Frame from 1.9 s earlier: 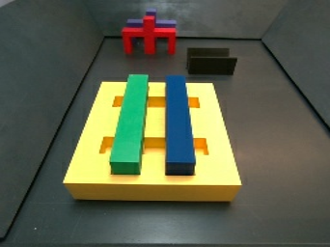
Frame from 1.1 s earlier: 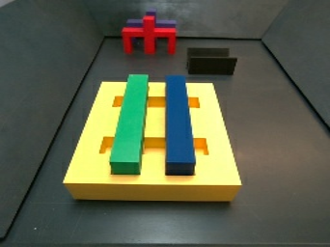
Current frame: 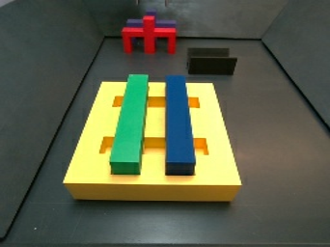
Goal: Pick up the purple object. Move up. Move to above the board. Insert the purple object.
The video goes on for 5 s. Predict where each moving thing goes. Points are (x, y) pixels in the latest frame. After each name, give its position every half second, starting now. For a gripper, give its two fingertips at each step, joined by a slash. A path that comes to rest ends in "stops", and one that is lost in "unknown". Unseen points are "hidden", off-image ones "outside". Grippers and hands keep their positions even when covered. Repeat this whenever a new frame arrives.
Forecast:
purple three-pronged block: (151, 27) (151, 27) (151, 27) (149, 26) (148, 26) (150, 26) (152, 19) (152, 4) hidden hidden hidden
robot gripper: (138, 5)/(166, 6) (136, 14)/(163, 15) (135, 17)/(163, 19) (141, 17)/(157, 18) (143, 16)/(155, 18) (144, 17)/(156, 18) (146, 10)/(158, 11) outside outside outside outside

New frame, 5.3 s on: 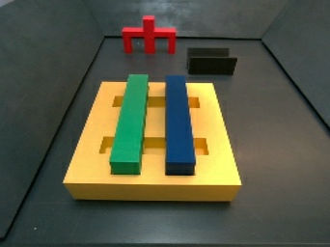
purple three-pronged block: hidden (204, 1) (154, 10) (147, 40) (144, 45) (143, 48) (141, 55) (140, 69) (137, 75) (140, 86) (144, 99)
robot gripper: outside outside outside (129, 24)/(164, 25) (126, 31)/(161, 32) (125, 35)/(159, 36) (124, 43)/(158, 44) (124, 57)/(156, 58) (119, 65)/(152, 65) (121, 78)/(156, 78) (125, 93)/(160, 92)

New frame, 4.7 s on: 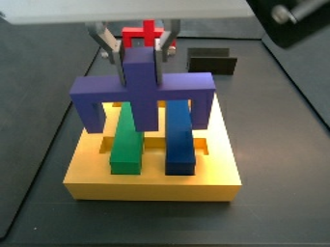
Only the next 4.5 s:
purple three-pronged block: (143, 92) (144, 103) (148, 103) (151, 103) (154, 103) (154, 102) (151, 101) (150, 115) (155, 121) (152, 122)
robot gripper: (124, 85)/(159, 84) (126, 97)/(161, 97) (130, 98)/(164, 97) (133, 99)/(167, 98) (136, 99)/(170, 98) (135, 98)/(170, 97) (132, 98)/(167, 96) (133, 110)/(165, 110) (139, 115)/(171, 115) (136, 116)/(167, 116)

